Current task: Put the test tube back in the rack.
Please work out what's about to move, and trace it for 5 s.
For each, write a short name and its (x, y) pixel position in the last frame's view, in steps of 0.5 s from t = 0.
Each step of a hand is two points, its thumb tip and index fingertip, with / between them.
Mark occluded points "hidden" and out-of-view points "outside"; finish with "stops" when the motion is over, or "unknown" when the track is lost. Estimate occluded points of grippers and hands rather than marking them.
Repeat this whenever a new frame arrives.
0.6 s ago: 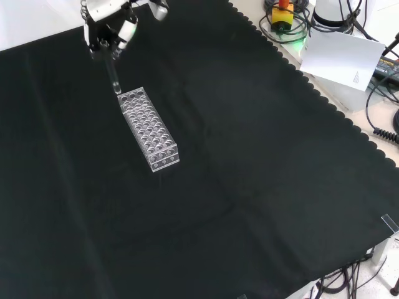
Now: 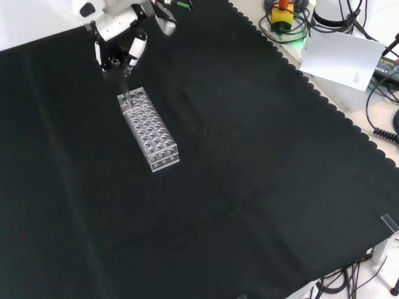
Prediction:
clear glass test tube: (123, 85) (127, 94) (131, 102) (133, 108) (133, 108) (133, 109) (133, 110) (132, 113) (133, 117) (135, 121) (137, 123)
white and black robot hand: (125, 75)/(115, 69) (129, 84)/(119, 79) (133, 93)/(123, 89) (136, 99)/(125, 95) (135, 99)/(125, 95) (135, 100)/(124, 96) (135, 101)/(124, 97) (134, 104)/(124, 100) (135, 108)/(124, 105) (136, 113)/(125, 109) (139, 116)/(128, 112)

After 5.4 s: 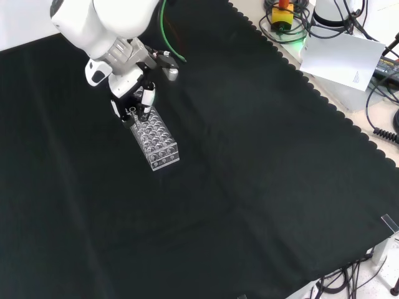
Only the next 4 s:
white and black robot hand: (142, 120)/(132, 116) (146, 123)/(135, 118) (147, 123)/(137, 119) (143, 121)/(132, 117) (145, 119)/(131, 116) (144, 113)/(129, 113) (145, 111)/(129, 111) (148, 106)/(128, 108) (145, 92)/(118, 94)

